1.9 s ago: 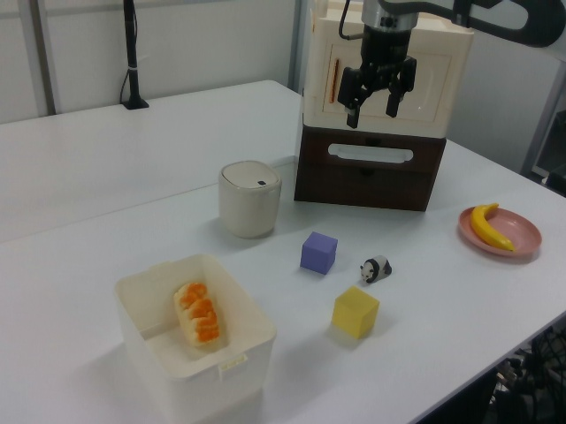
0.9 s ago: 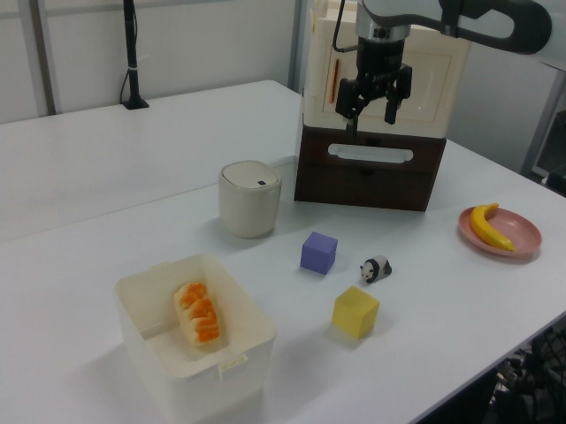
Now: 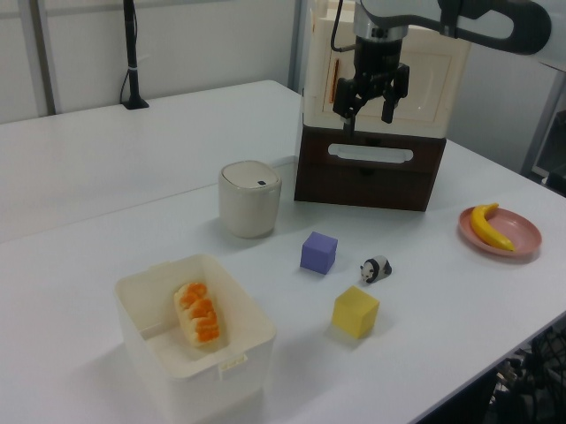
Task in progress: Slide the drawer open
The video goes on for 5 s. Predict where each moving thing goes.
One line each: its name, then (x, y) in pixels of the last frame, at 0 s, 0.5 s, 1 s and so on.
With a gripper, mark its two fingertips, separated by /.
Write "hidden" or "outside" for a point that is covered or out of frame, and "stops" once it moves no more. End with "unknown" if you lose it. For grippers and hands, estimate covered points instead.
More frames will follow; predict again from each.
gripper: (386, 122)/(350, 134) (384, 122)/(348, 134) (384, 122)/(348, 134) (387, 122)/(351, 136) (398, 130)/(364, 148) (399, 137)/(366, 157) (401, 136)/(370, 161) (399, 148)/(373, 178) (379, 150)/(361, 184) (372, 149)/(361, 184) (385, 140)/(378, 176)

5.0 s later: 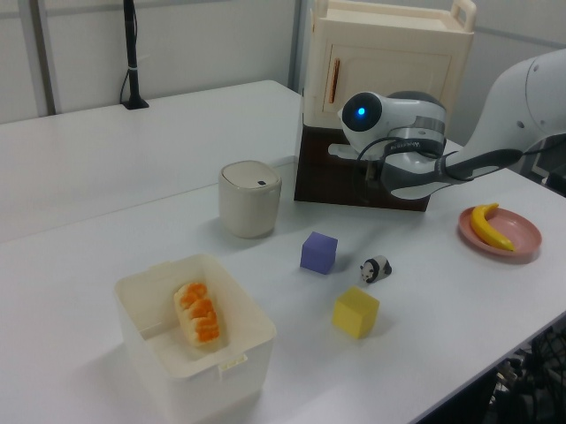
gripper: (386, 141)/(379, 176) (387, 146)/(381, 181) (391, 145)/(387, 178) (391, 143)/(387, 175) (389, 143)/(385, 175) (388, 147)/(385, 173) (387, 154)/(385, 170) (384, 156)/(383, 163) stops

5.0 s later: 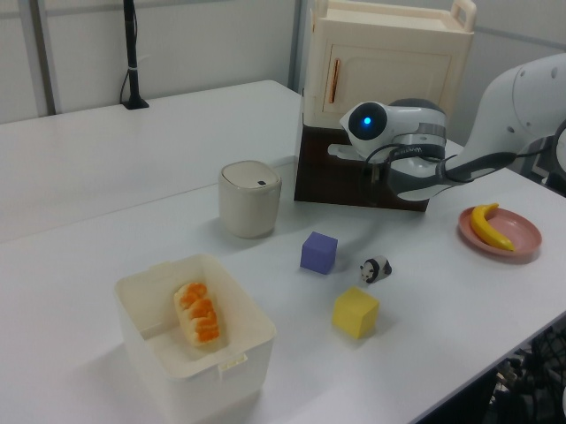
dark brown drawer with white handle: (371, 151) (371, 152) (371, 154) (372, 157) (372, 159) (372, 162) stops
gripper: (384, 157)/(383, 163) (384, 158)/(383, 164) (384, 161)/(384, 167) (385, 165)/(384, 172) (386, 169)/(385, 176) (387, 174)/(386, 180) (388, 177)/(387, 184) (380, 175)/(379, 187) (380, 168)/(378, 194) (382, 164)/(375, 196) (385, 143)/(366, 173)

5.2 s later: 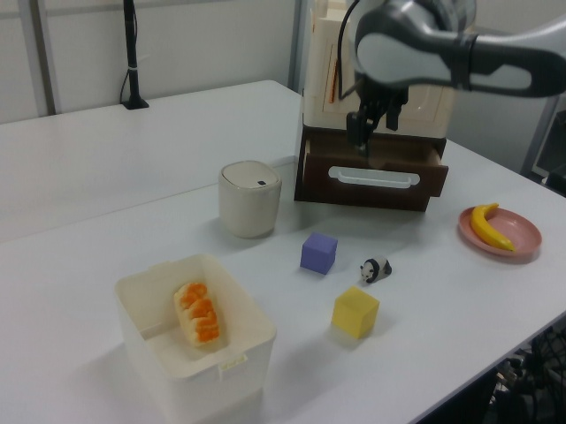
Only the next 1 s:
gripper: (390, 130)/(365, 155) (404, 123)/(369, 135) (398, 118)/(363, 127)

